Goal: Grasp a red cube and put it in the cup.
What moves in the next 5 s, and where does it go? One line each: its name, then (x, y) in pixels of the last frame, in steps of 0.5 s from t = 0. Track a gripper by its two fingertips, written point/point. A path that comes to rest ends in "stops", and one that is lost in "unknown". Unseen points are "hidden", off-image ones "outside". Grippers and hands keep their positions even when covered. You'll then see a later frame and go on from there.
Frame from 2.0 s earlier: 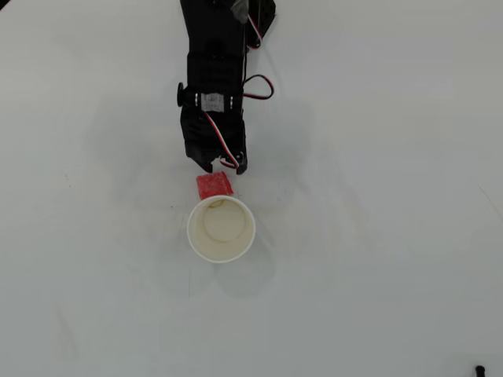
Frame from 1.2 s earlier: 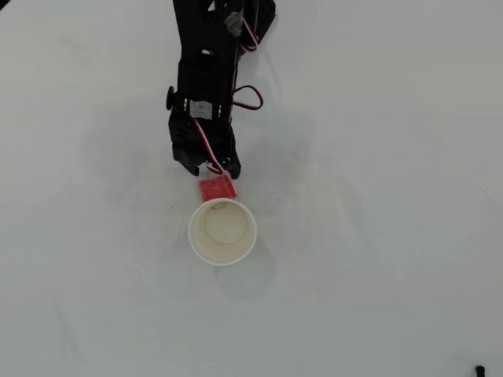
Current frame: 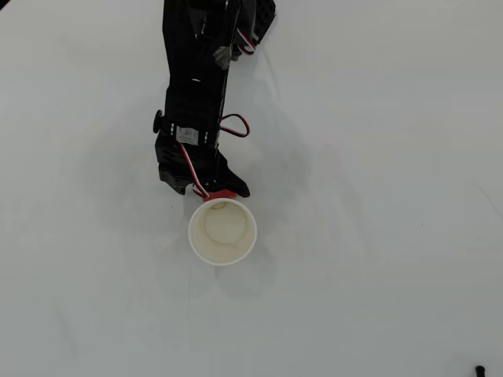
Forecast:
red cube: (219, 191) (213, 191) (202, 187) (187, 191) (175, 190) (180, 193) (198, 200) (211, 206) (221, 211) (217, 219) (212, 225)
gripper: (187, 196)/(244, 201) (187, 196)/(231, 200) (191, 194)/(216, 196) (175, 196)/(201, 202) (160, 192)/(185, 202) (160, 202)/(186, 212) (176, 208)/(203, 217) (208, 219)/(237, 223) (220, 220)/(249, 223) (208, 230)/(236, 235) (201, 237)/(229, 242)

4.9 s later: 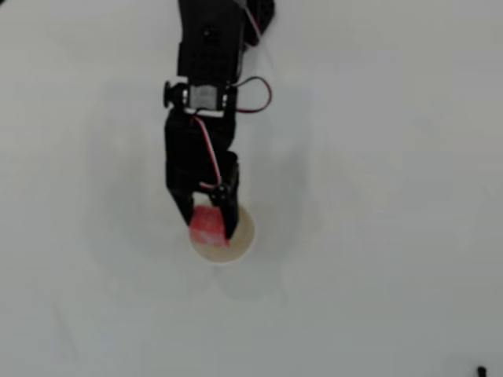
red cube: (209, 226) (225, 222) stops
gripper: (198, 236)/(226, 242) (199, 232)/(265, 246) (193, 232)/(260, 247) (195, 236)/(219, 242) (178, 208)/(179, 208) (198, 172)/(199, 172) (228, 140)/(229, 141) (238, 158)/(238, 159) (248, 175)/(248, 176) (248, 161)/(248, 162) (245, 159)/(245, 160)

